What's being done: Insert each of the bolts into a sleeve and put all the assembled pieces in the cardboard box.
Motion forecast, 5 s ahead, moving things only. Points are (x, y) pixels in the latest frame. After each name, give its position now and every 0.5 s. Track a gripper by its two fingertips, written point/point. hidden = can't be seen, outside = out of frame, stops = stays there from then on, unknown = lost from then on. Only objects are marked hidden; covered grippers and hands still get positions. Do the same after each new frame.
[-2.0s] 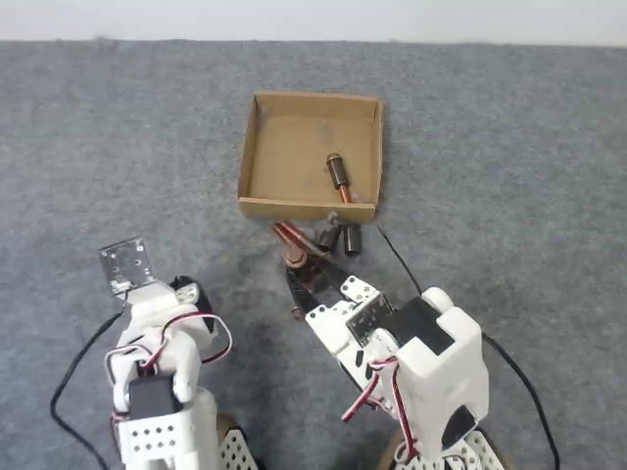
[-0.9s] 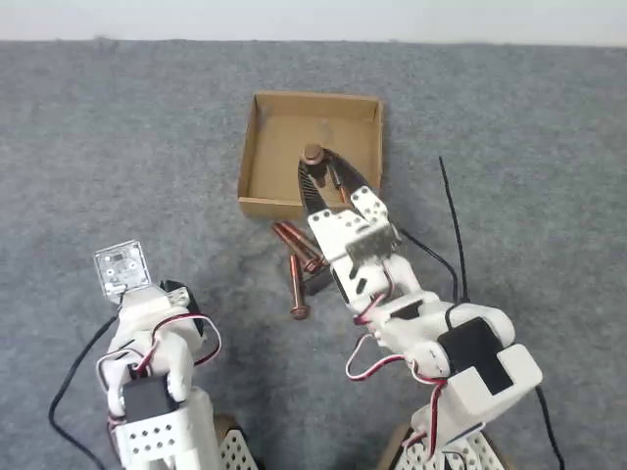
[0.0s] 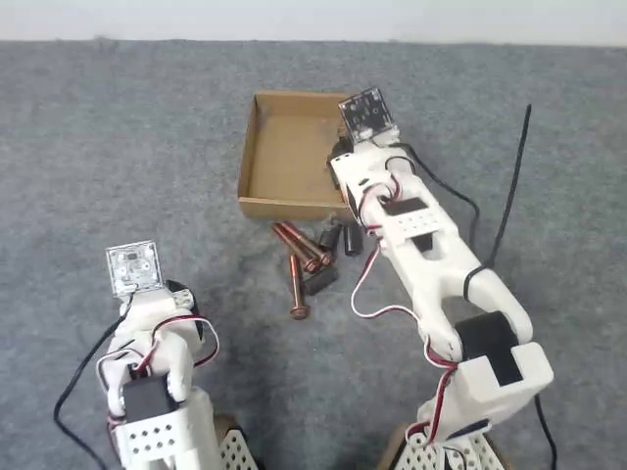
copper bolt with black sleeve: hidden (361, 157) hidden (357, 180) stops
right gripper: (336, 147)/(356, 140) (351, 155)/(369, 149) (352, 174)/(370, 168) (346, 178)/(364, 172) (343, 179)/(368, 171) (347, 176)/(372, 168) (351, 190)/(376, 182) (359, 214)/(384, 207) (368, 239)/(393, 231) (372, 247)/(397, 239) (361, 235)/(385, 226)

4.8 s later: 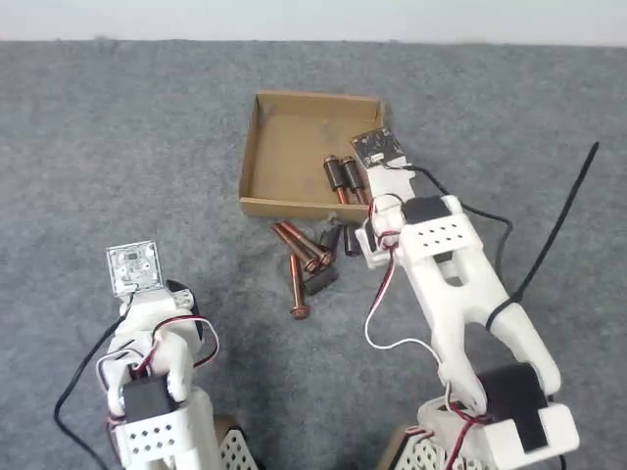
left gripper: (165, 287)/(175, 285) (165, 287)/(175, 285) (165, 287)/(175, 285) (165, 287)/(175, 285) (165, 287)/(175, 285) (165, 287)/(175, 285) (165, 287)/(175, 285) (165, 287)/(175, 285) (162, 284)/(172, 282) (146, 269)/(158, 267) (169, 257)/(183, 256)
right gripper: (371, 237)/(396, 229) (345, 232)/(368, 221) (340, 240)/(364, 230) (341, 243)/(364, 234) (348, 246)/(366, 239) (367, 268)/(386, 261) (389, 281)/(408, 275) (413, 265)/(433, 261) (418, 265)/(437, 262) (427, 265)/(446, 262) (431, 264)/(450, 262)

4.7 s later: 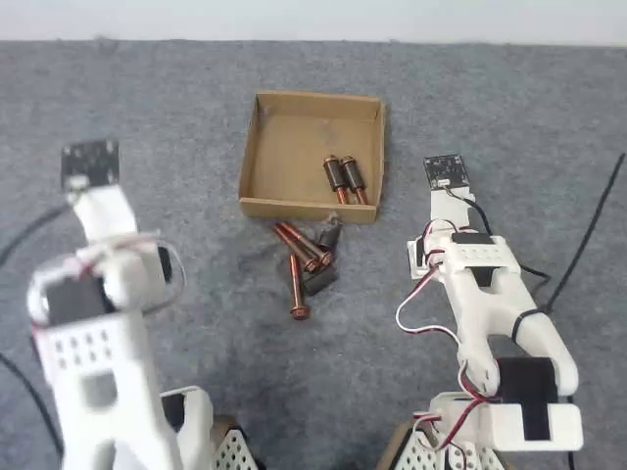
copper bolt: (298, 287) (298, 287) (298, 287) (298, 287) (298, 287) (282, 291) (265, 300) (256, 308) stops
left gripper: (140, 263)/(152, 261) (189, 253)/(204, 252) (237, 242)/(256, 242) (259, 254)/(281, 254) (273, 272)/(300, 272) (269, 275)/(291, 280) (253, 281)/(270, 290) (235, 282)/(251, 294) (230, 293)/(246, 305) (228, 316)/(244, 326) (222, 317)/(239, 327)

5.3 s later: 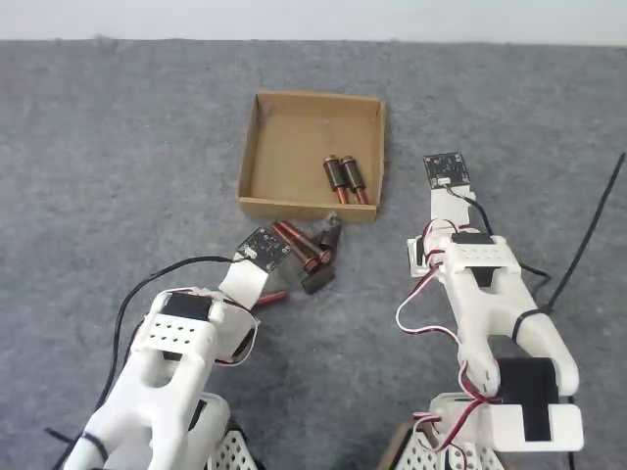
copper bolt: (254, 305) (254, 295) (254, 278) (256, 269) (257, 268) (255, 268) (251, 270) (244, 274) (239, 278) stops
left gripper: (217, 313)/(234, 322) (224, 297)/(242, 301) (227, 278)/(245, 279) (227, 268)/(245, 265) (230, 270)/(249, 258) (235, 269)/(250, 255) (236, 268)/(248, 257) (233, 266)/(246, 260) (231, 266)/(244, 264) stops
right gripper: (431, 262)/(450, 260) (431, 262)/(450, 260) (431, 262)/(450, 260) (431, 262)/(450, 260) (431, 262)/(450, 260) (431, 262)/(450, 260) (431, 262)/(450, 260) (431, 262)/(450, 260) (429, 257)/(448, 255) (418, 231)/(438, 229) (409, 168)/(428, 165)

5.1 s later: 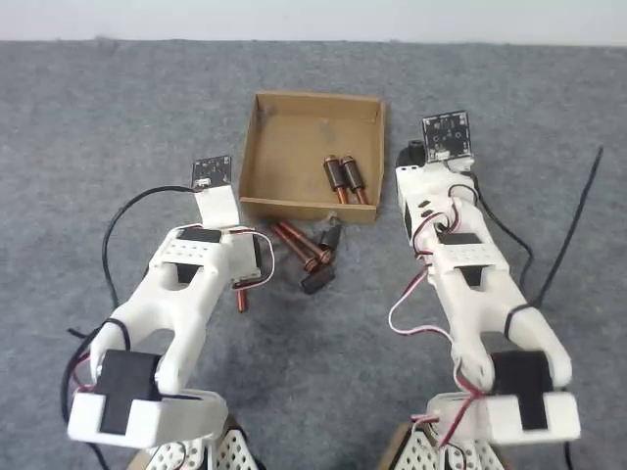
black sleeve: (416, 156) (421, 129) (440, 119) (426, 162) (386, 200) (341, 240) (323, 265) stops
copper bolt: (238, 280) (238, 280) (238, 280) (238, 280) (238, 280) (238, 280) (240, 277) (242, 273) hidden hidden (302, 207)
left gripper: (230, 268)/(243, 266) (230, 268)/(243, 266) (230, 268)/(243, 266) (230, 268)/(243, 266) (230, 268)/(243, 266) (230, 268)/(243, 266) (232, 265)/(245, 263) (232, 244)/(245, 242) (240, 216)/(253, 214) (269, 203)/(284, 205) (293, 198)/(309, 202)
right gripper: (407, 154)/(426, 151) (411, 125)/(432, 123) (429, 115)/(451, 113) (416, 158)/(437, 156) (375, 197)/(397, 192) (330, 240)/(351, 231) (313, 266)/(332, 256) stops

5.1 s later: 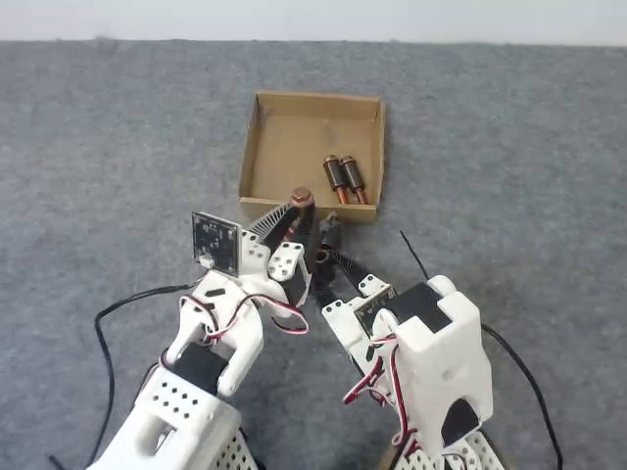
copper bolt: (303, 212) (302, 211) (301, 211) (296, 205) (293, 199) (302, 201) (308, 211) (311, 216) (311, 217) (312, 218) (319, 220)
left gripper: (294, 205)/(310, 208) (293, 204)/(309, 206) (292, 203)/(309, 205) (287, 197)/(304, 199) (284, 189)/(300, 192) (293, 192)/(310, 195) (299, 201)/(315, 205) (302, 207)/(317, 211) (302, 208)/(318, 211) (302, 209)/(319, 212) (311, 211)/(326, 215)

